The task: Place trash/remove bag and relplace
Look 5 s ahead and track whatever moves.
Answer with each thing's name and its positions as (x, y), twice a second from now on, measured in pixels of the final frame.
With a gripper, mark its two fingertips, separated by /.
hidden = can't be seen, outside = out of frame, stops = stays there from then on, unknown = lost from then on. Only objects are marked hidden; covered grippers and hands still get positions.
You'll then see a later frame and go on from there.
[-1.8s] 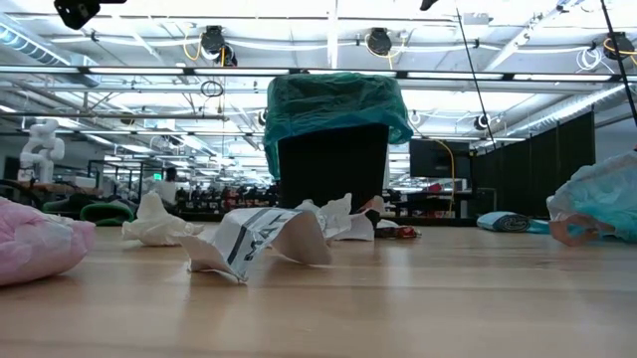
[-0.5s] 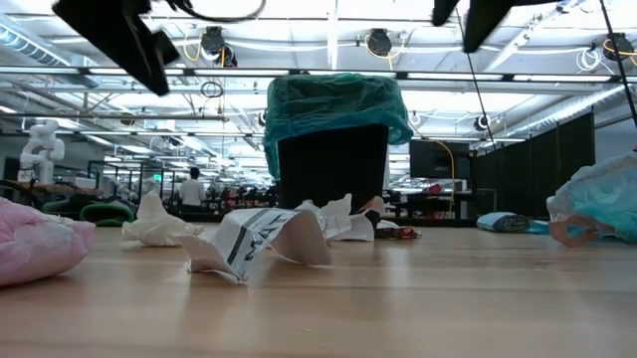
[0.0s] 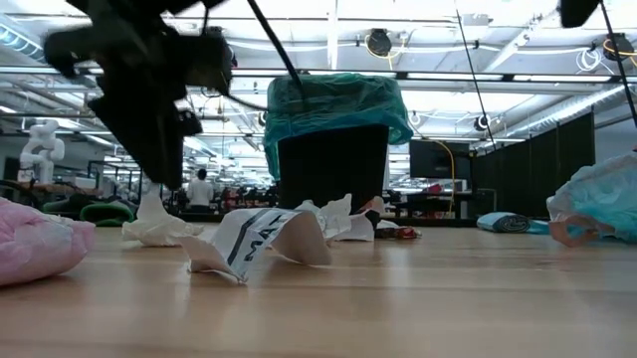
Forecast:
crumpled cream tissue: (158, 224) (161, 225) (251, 31) (299, 5) (320, 39) hidden hidden hidden hidden hidden hidden
robot's left gripper: (178, 191)/(165, 185) (177, 246)/(177, 246) (270, 31)/(271, 30) outside (329, 33)/(330, 31) (341, 70)/(347, 60) (336, 32)/(341, 13) (279, 11)/outside (286, 99)/(297, 89) (297, 174)/(309, 167) (310, 235)/(322, 234)
robot's right gripper: outside/(572, 25) (626, 19)/(627, 33) outside (618, 120)/(611, 146) (544, 127)/(548, 148) (525, 125)/(535, 147) (518, 111)/(529, 137) (510, 92)/(518, 121) (506, 72)/(512, 105) stops

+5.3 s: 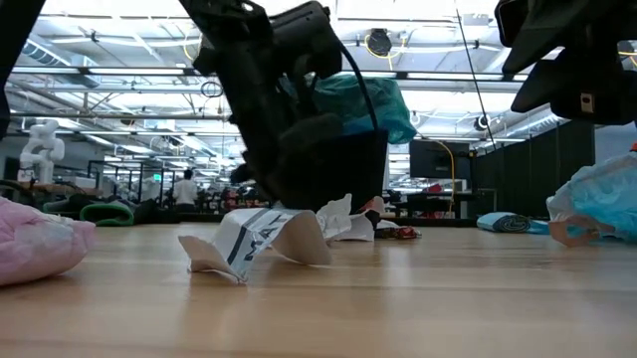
small white paper wad: hidden (256, 34) (275, 21) (312, 43) hidden hidden hidden hidden hidden hidden hidden
robot's left gripper: (306, 230)/(308, 229) (269, 104)/(271, 102) outside (324, 41)/(326, 38) (335, 70)/(345, 61) (303, 27)/(311, 16) (179, 18)/(191, 2) outside outside outside outside
robot's right gripper: (506, 74)/(515, 107) (507, 74)/(514, 108) (507, 73)/(514, 107) (484, 78)/(496, 108) (468, 86)/(483, 114) (471, 88)/(483, 115) (493, 86)/(497, 115) (493, 84)/(495, 113) (504, 80)/(503, 111) (507, 79)/(509, 111) (496, 62)/(505, 99)

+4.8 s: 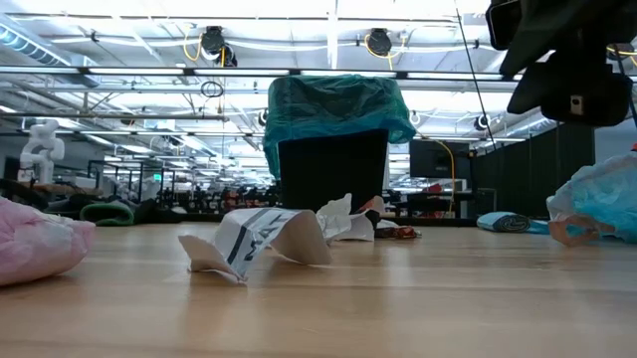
crumpled brown paper: hidden hidden (126, 11) (268, 6) (296, 43) (335, 55) (335, 57) hidden hidden hidden hidden
robot's left gripper: outside outside (134, 18)/(134, 18) (275, 8)/(275, 8) (297, 45)/(297, 45) (331, 69)/(336, 54) (323, 75)/(331, 57) (306, 81)/(316, 65) (242, 44)/(251, 30) (134, 39)/(132, 20) outside
robot's right gripper: (503, 75)/(511, 109) (492, 56)/(501, 93) (496, 61)/(500, 97) (495, 61)/(499, 96) (482, 64)/(491, 98) (458, 70)/(473, 100) (458, 73)/(471, 102) (460, 72)/(473, 102) (463, 74)/(473, 103) (463, 74)/(470, 102) (472, 72)/(478, 102)

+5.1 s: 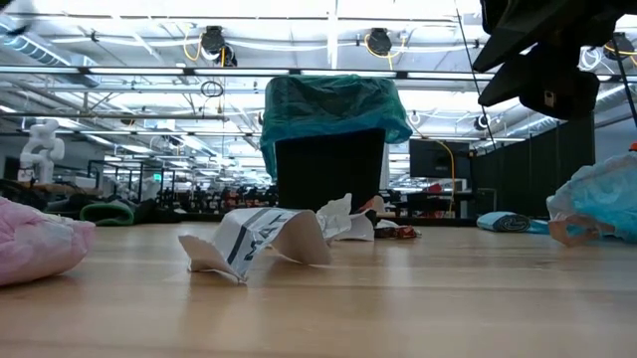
blue and white wrapper: hidden hidden hidden hidden hidden (139, 42) (273, 41) (314, 46) hidden hidden hidden
robot's left gripper: outside outside outside outside outside (88, 95)/(88, 95) (287, 26)/(287, 26) (308, 42)/(308, 41) (315, 71)/(323, 65) (288, 13)/outside outside
robot's right gripper: (475, 72)/(480, 102) (491, 65)/(494, 99) (491, 63)/(494, 98) (490, 63)/(493, 97) (489, 62)/(491, 96) (488, 59)/(490, 94) (473, 55)/(479, 89) (450, 60)/(461, 91) (438, 64)/(451, 94) stops

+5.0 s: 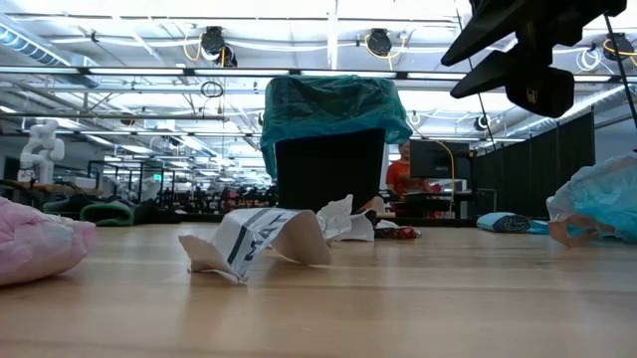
crumpled pink wad: (36, 242) (36, 242) (36, 242) (82, 157) (139, 50) (212, 19) (281, 52) hidden hidden hidden hidden
robot's left gripper: outside (121, 70)/(141, 40) (50, 182)/(70, 168) (21, 272)/(27, 278) (122, 39)/(123, 38) (211, 15)/(212, 14) (289, 49)/(290, 48) (319, 68)/(322, 64) (310, 67)/(317, 55) (245, 45)/(253, 33) (160, 47)/(175, 29)
robot's right gripper: (443, 64)/(452, 93) (462, 60)/(468, 92) (471, 59)/(476, 92) (472, 59)/(476, 92) (470, 56)/(474, 90) (470, 57)/(474, 91) (446, 64)/(457, 94) (426, 70)/(440, 97) (424, 71)/(438, 97) (429, 79)/(442, 103) (439, 78)/(449, 104)

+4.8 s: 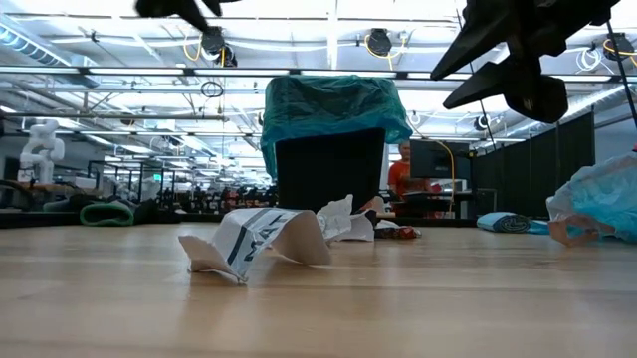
folded white paper scrap: hidden hidden hidden hidden hidden (60, 46) (163, 46) (293, 46) (334, 68) (338, 77) hidden
robot's left gripper: (212, 35)/(222, 20) (69, 52)/(97, 26) outside outside outside outside (186, 29)/(186, 29) (284, 47)/(284, 47) (341, 58)/(341, 58) (334, 73)/(339, 65) (321, 47)/(327, 34)
robot's right gripper: (432, 79)/(444, 104) (441, 78)/(451, 104) (454, 79)/(461, 107) (460, 78)/(467, 107) (461, 78)/(468, 107) (461, 79)/(467, 108) (451, 81)/(458, 108) (434, 89)/(445, 112) (425, 93)/(438, 116) stops

